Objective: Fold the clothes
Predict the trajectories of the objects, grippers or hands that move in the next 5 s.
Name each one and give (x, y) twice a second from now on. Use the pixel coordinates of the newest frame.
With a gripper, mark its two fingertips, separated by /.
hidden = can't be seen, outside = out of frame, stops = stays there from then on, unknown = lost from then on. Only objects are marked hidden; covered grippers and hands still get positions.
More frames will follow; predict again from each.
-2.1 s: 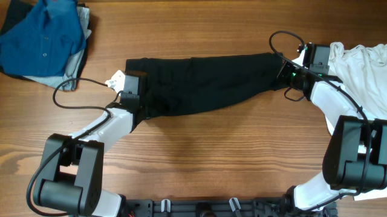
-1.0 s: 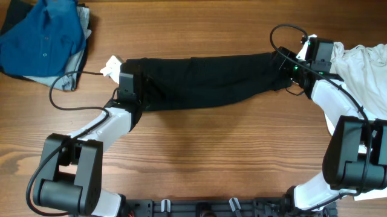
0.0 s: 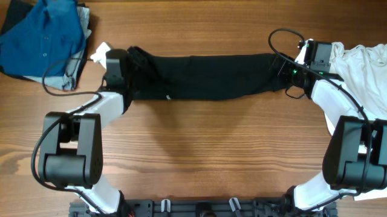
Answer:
robot's left gripper: (118, 68)/(136, 50) (122, 77)/(140, 58) (152, 81)/(168, 63) (174, 95)/(194, 80) (178, 91)/(185, 86) (178, 99)/(178, 99) (172, 98)/(172, 98) (151, 80)/(151, 80) (147, 73)/(147, 73) (144, 77)/(144, 77) (144, 78)/(144, 78)
robot's right gripper: (271, 62)/(293, 74) (271, 64)/(293, 75) (267, 70)/(288, 81) (263, 74)/(285, 84) (263, 73)/(284, 84) (263, 73)/(284, 83) (261, 72)/(282, 82) (260, 73)/(281, 84) (265, 70)/(286, 82) (295, 56)/(307, 77) (285, 62)/(291, 86)

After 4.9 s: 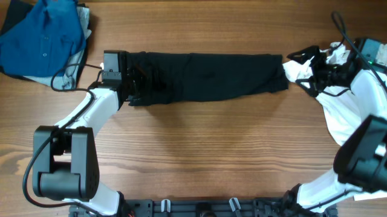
black garment: (200, 77) (200, 77) (200, 77) (199, 77) (199, 77) (198, 77) (202, 77) (204, 78) (197, 78) (195, 78) (189, 80)
robot's left gripper: (144, 78)/(144, 78) (144, 78)/(144, 78) (144, 79)/(144, 78) (144, 79)/(145, 78) (146, 79)/(146, 78) (147, 81)/(150, 77) (149, 79)/(149, 79) (149, 81)/(149, 81) (149, 83)/(149, 83) stops
robot's right gripper: (288, 58)/(295, 82) (280, 69)/(285, 93) (287, 71)/(295, 91) (262, 72)/(277, 79) (265, 79)/(266, 80) (266, 82)/(267, 82) (277, 79)/(277, 80) (267, 77)/(267, 77) (255, 79)/(256, 79) (254, 80)/(255, 80) (232, 88)/(233, 88)

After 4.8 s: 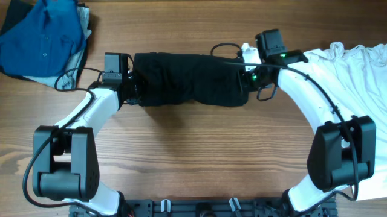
robot's right gripper: (238, 85)/(238, 85) (223, 87)/(224, 87) (203, 90)/(227, 83) (206, 91)/(225, 86) (201, 93)/(220, 89) (198, 88)/(218, 83) (184, 96)/(205, 90) (187, 102)/(203, 98) (184, 101)/(204, 97) (188, 99)/(205, 97) (196, 98)/(197, 98)

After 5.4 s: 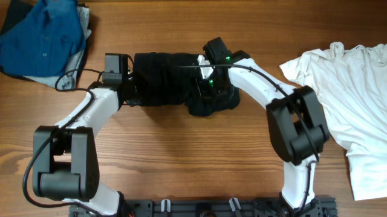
robot's left gripper: (149, 87)/(149, 87) (149, 87)/(149, 87) (149, 87)/(149, 87) (149, 87)/(149, 87) (149, 87)/(149, 87) (149, 87)/(149, 87) (146, 87)/(147, 87) (134, 98)/(146, 79) (134, 100)/(147, 79) (138, 84)/(149, 68) (149, 80)/(149, 80)
robot's right gripper: (197, 97)/(197, 96) (199, 84)/(199, 84) (206, 69)/(206, 69) (217, 58)/(217, 58) (209, 58)/(209, 58) (182, 71)/(207, 70) (226, 69)/(231, 70) (220, 83)/(232, 86) (214, 83)/(233, 86) (211, 84)/(233, 88) (211, 85)/(233, 90)

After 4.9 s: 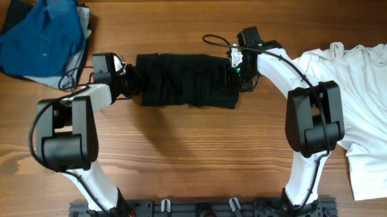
black garment: (187, 80) (188, 82) (186, 85) (189, 87) (189, 87) (186, 87) (187, 87) (188, 87) (189, 87) (187, 89) (182, 92)
robot's left gripper: (147, 79)/(149, 76) (149, 84)/(149, 84) (139, 79)/(139, 78) (157, 82)/(157, 82) (135, 88)/(142, 83) (117, 105)/(140, 90) (134, 95)/(157, 84) (137, 103)/(160, 92) (152, 93)/(152, 93) (148, 96)/(149, 96) (141, 95)/(142, 94)
robot's right gripper: (211, 85)/(233, 90) (212, 86)/(233, 90) (212, 85)/(233, 89) (211, 85)/(233, 89) (211, 85)/(233, 89) (210, 85)/(233, 89) (210, 85)/(233, 90) (210, 86)/(233, 90) (218, 79)/(240, 84) stops

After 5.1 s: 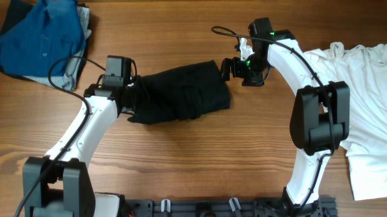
black garment: (181, 93) (187, 92) (195, 92) (201, 91) (203, 91) (209, 91) (210, 94) (211, 95) (212, 96) (213, 97) (218, 95)
robot's left gripper: (141, 96)/(141, 96) (158, 90)/(159, 89) (176, 89)/(177, 89) (175, 89)/(176, 89) (176, 86)/(177, 86) (199, 84)/(200, 84) (206, 92)/(206, 92) (200, 93)/(223, 89) (206, 87)/(232, 84) (211, 83)/(237, 80) (212, 83)/(237, 80)
robot's right gripper: (219, 80)/(242, 84) (219, 79)/(242, 83) (221, 81)/(244, 83) (232, 79)/(232, 79) (229, 87)/(229, 87) (227, 88)/(228, 88) (224, 89)/(225, 89) (224, 89)/(225, 89) (224, 88)/(224, 88) (226, 87)/(226, 87) (231, 76)/(246, 81)

